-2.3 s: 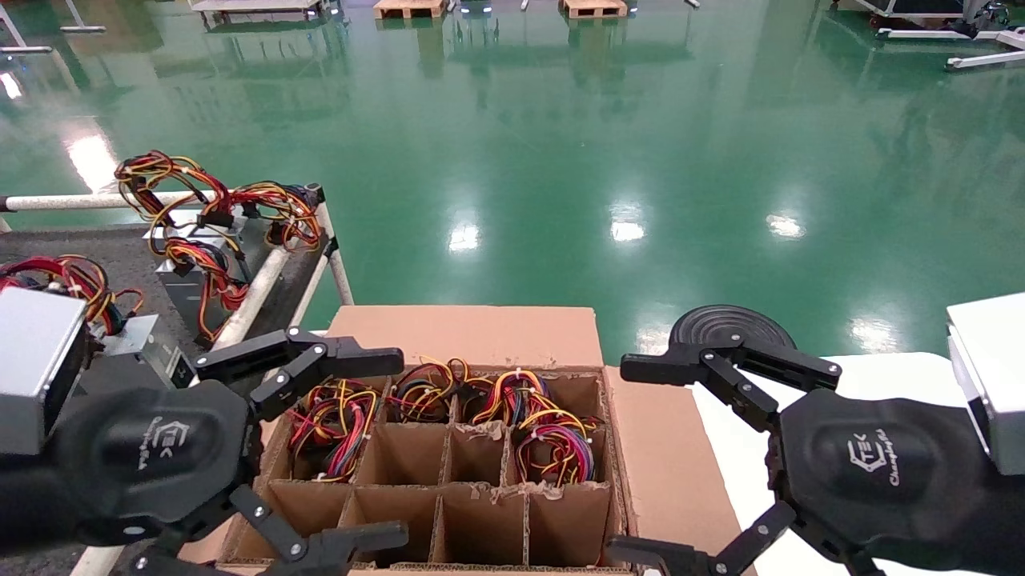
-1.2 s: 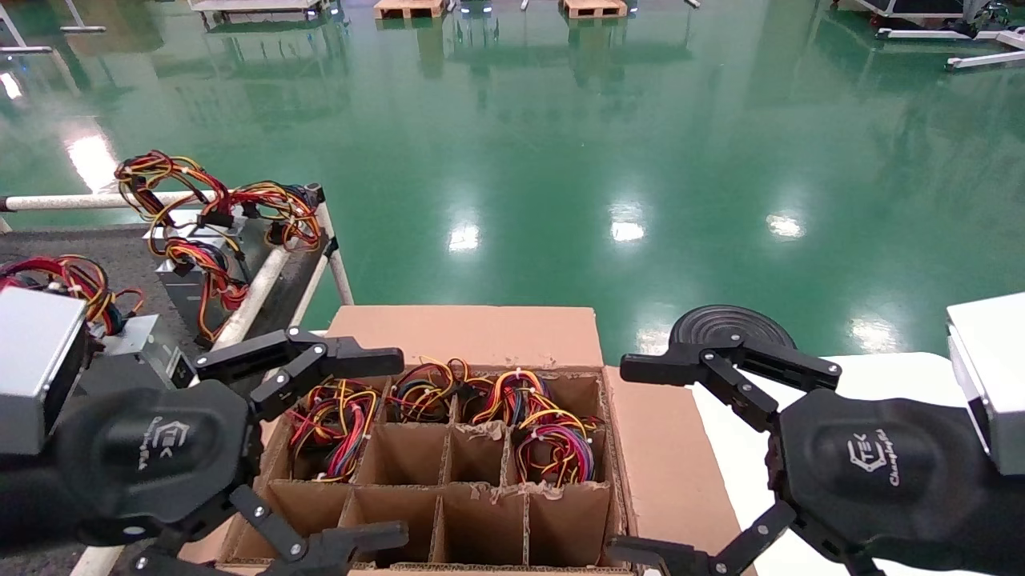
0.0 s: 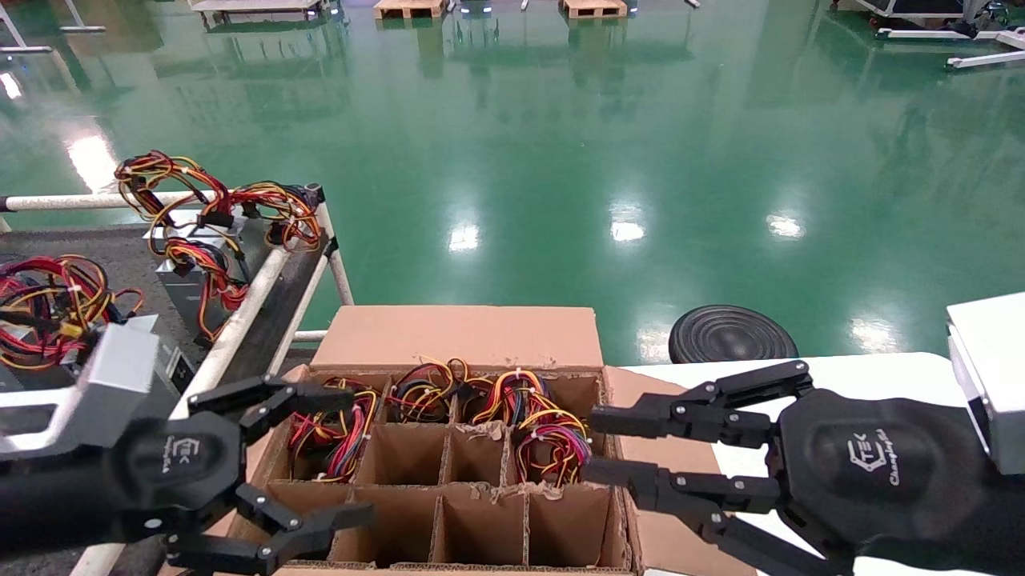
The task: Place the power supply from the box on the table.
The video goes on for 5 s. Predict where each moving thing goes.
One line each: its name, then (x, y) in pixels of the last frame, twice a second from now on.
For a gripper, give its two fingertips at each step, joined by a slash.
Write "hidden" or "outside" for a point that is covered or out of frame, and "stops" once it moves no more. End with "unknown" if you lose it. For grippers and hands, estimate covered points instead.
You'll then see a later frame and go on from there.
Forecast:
left gripper: (354, 398)/(373, 514) (328, 445)/(356, 525) (324, 465)/(362, 523) (330, 457)/(373, 506) (322, 449)/(360, 499) (320, 447)/(359, 496) (336, 446)/(384, 492) (338, 456)/(392, 501) (327, 472)/(383, 517) stops
right gripper: (589, 419)/(585, 469) (588, 433)/(586, 454) stops

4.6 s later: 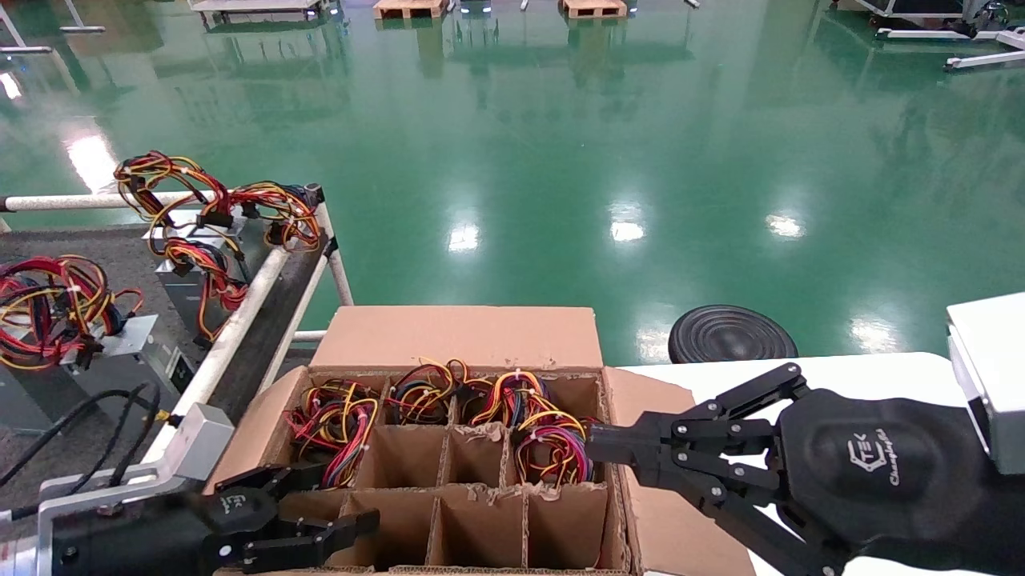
grey power supply with coloured cables: (333, 467) (333, 467) (333, 467) (335, 467) (336, 462) (335, 453) (328, 405) (340, 305) (243, 223) (152, 190) (52, 219)
left gripper: (322, 474)/(378, 520) (328, 469)/(380, 515) (335, 471)/(373, 499) (349, 473)/(366, 486) (351, 457)/(359, 465) (343, 430)/(351, 438) (333, 314)/(340, 323) (297, 166)/(303, 177) outside outside outside

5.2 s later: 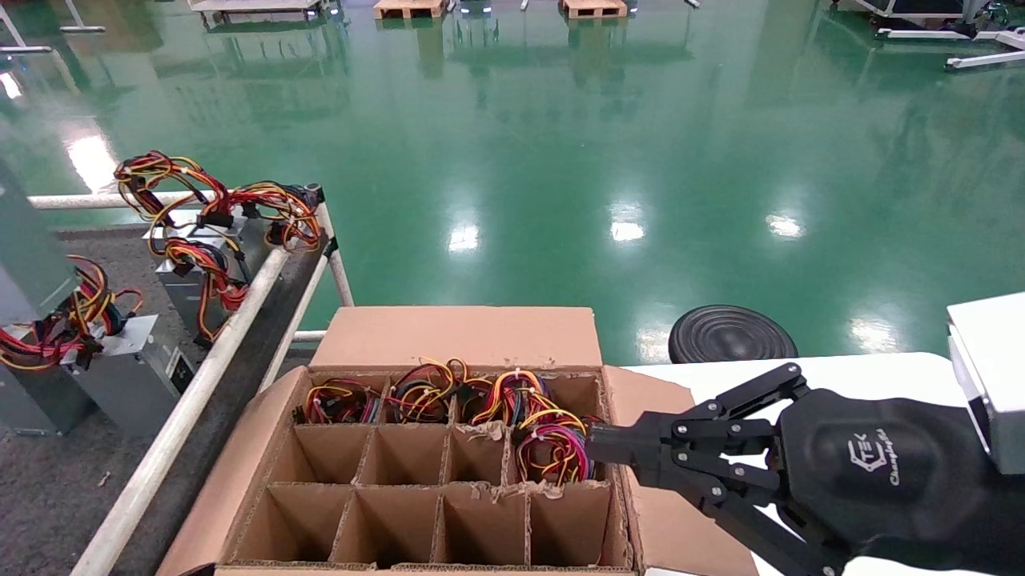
grey power supply with coloured cables: (8, 245) hidden hidden hidden (38, 502) (36, 499) (36, 497) (38, 495) stops

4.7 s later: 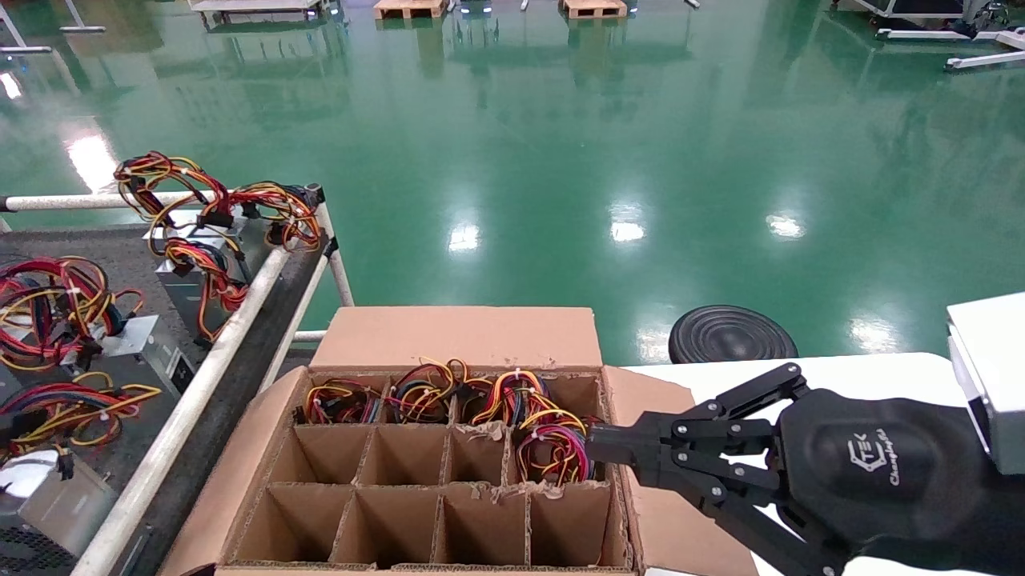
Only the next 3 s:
left gripper: (38, 413)/(45, 421) (59, 387)/(65, 397) (54, 365)/(76, 383) (37, 347)/(78, 381) (30, 330)/(82, 381) (26, 316)/(88, 382) (24, 307)/(91, 382)
right gripper: (588, 438)/(586, 448) (588, 438)/(586, 448) (588, 429)/(585, 459) (595, 403)/(586, 490) (606, 384)/(593, 517) (616, 374)/(602, 537) (621, 368)/(607, 549)

